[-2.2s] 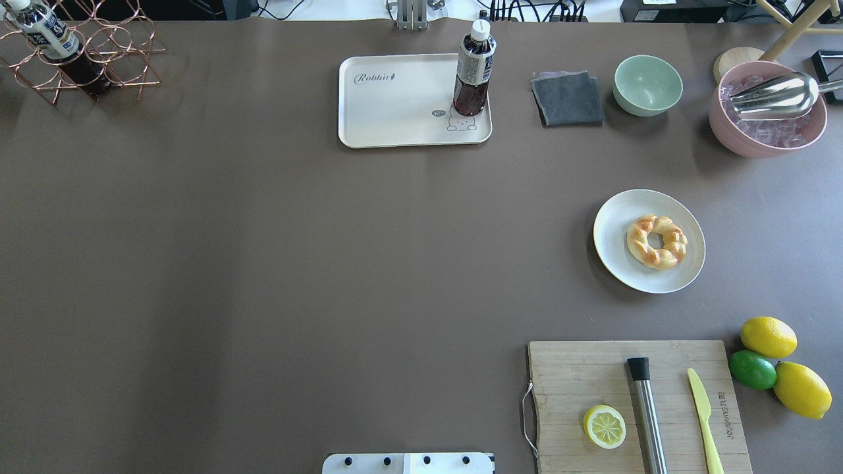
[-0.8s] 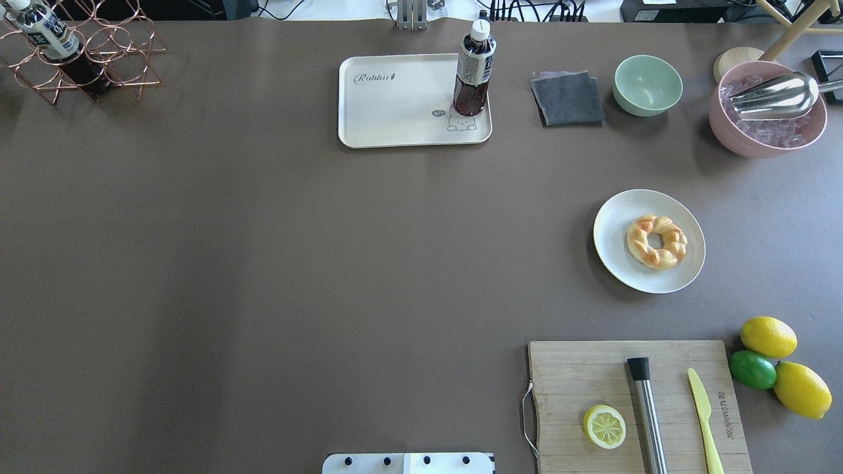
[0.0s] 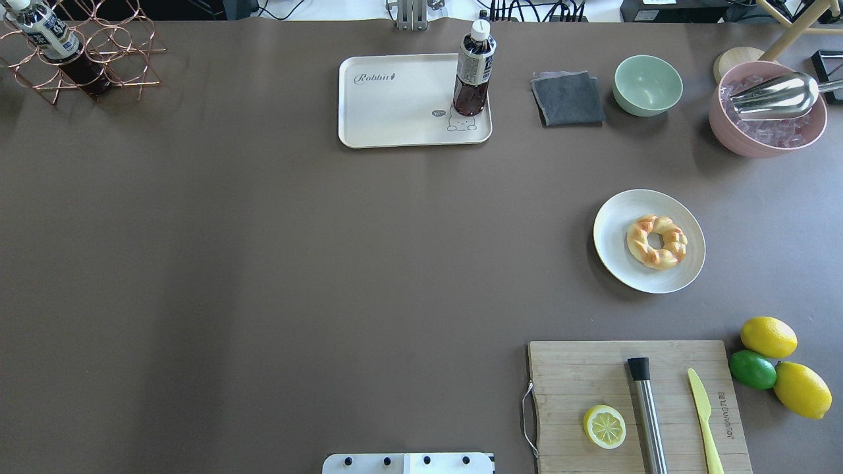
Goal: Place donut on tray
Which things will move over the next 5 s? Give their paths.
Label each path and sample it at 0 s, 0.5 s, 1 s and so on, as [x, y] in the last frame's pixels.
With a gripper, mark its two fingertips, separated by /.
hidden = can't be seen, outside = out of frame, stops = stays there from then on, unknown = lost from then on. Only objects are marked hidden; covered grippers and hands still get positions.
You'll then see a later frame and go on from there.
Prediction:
white round plate: [649, 241] [649, 241] [649, 241] [649, 241] [649, 241] [649, 241] [643, 233] [635, 224] [589, 211] [540, 198] [489, 189]
golden twisted donut: [656, 241] [656, 241] [656, 241] [656, 241] [656, 241] [656, 241] [650, 235] [643, 228] [598, 216] [550, 203] [500, 194]
robot's left gripper: outside outside outside outside outside outside outside outside outside outside [23, 210]/[67, 208]
robot's right gripper: outside outside [764, 220]/[814, 221] [716, 222]/[760, 221] [692, 224]/[730, 225] [690, 228]/[714, 228] [694, 229]/[700, 230] [686, 220]/[687, 220] [662, 192]/[664, 193] [617, 181]/[619, 181] [545, 191]/[547, 191]

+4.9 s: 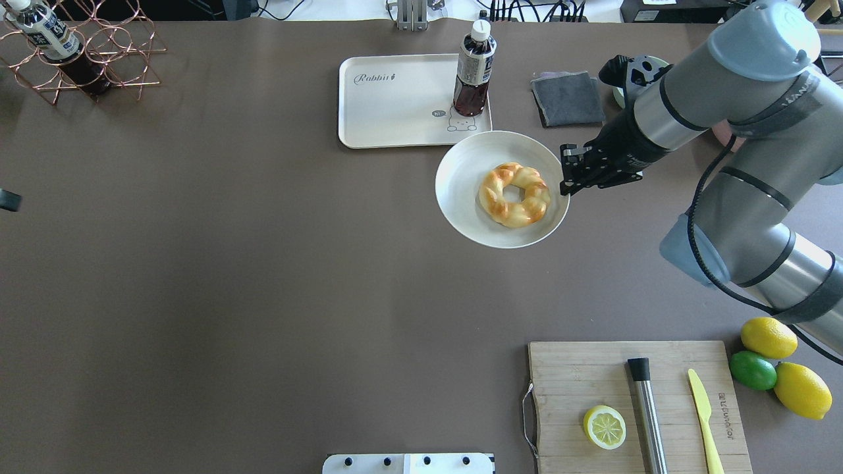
white round plate: [503, 188] [448, 193] [426, 206] [421, 221] [413, 234] [406, 237] [408, 237] [407, 210] [400, 170] [392, 127] [384, 84]
golden twisted donut: [514, 194] [461, 198] [439, 211] [433, 227] [426, 239] [421, 242] [431, 241] [430, 213] [420, 170] [408, 123] [396, 77]
robot's left gripper: outside/[6, 205] [187, 228]/[233, 218] [308, 252]/[356, 238] [328, 252]/[373, 237] [331, 252]/[370, 240] [346, 250]/[358, 246] [350, 248]/[354, 247] [351, 233]/[355, 232] [354, 171]/[357, 169] [343, 132]/[345, 129] [363, 121]/[364, 118]
robot's right gripper: [561, 190]/[562, 191] [509, 196]/[511, 196] [490, 210]/[491, 210] [487, 226]/[489, 226] [483, 243]/[485, 243] [475, 243]/[477, 244] [474, 242]/[480, 243] [459, 223]/[511, 237] [487, 209]/[545, 227] [525, 207]/[583, 227] [554, 210]/[611, 227]

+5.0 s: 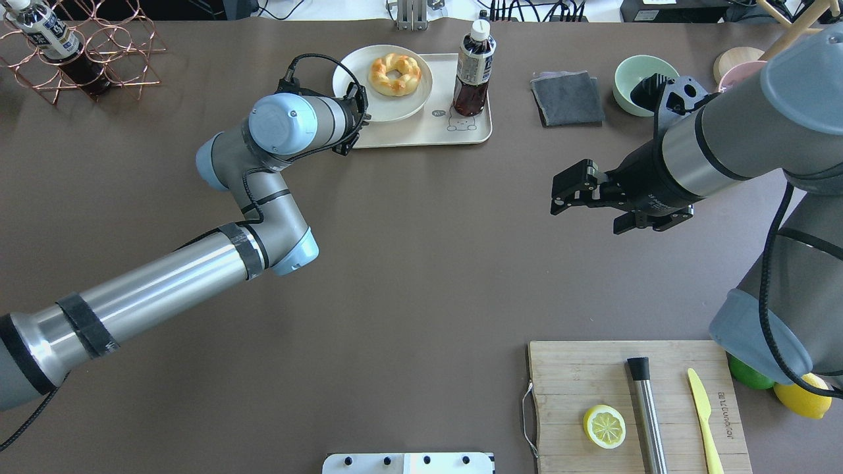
robot's left gripper: [364, 121]/[365, 118] [379, 120]/[380, 117] [380, 121]/[382, 114] [366, 129]/[374, 105] [271, 152]/[287, 128] [73, 192]/[100, 180] outside outside outside outside outside
robot's right gripper: [554, 210]/[611, 227] [562, 211]/[619, 227] [586, 219]/[643, 229] [668, 203]/[724, 203] [753, 185]/[806, 179] [816, 176]/outside outside outside outside stops

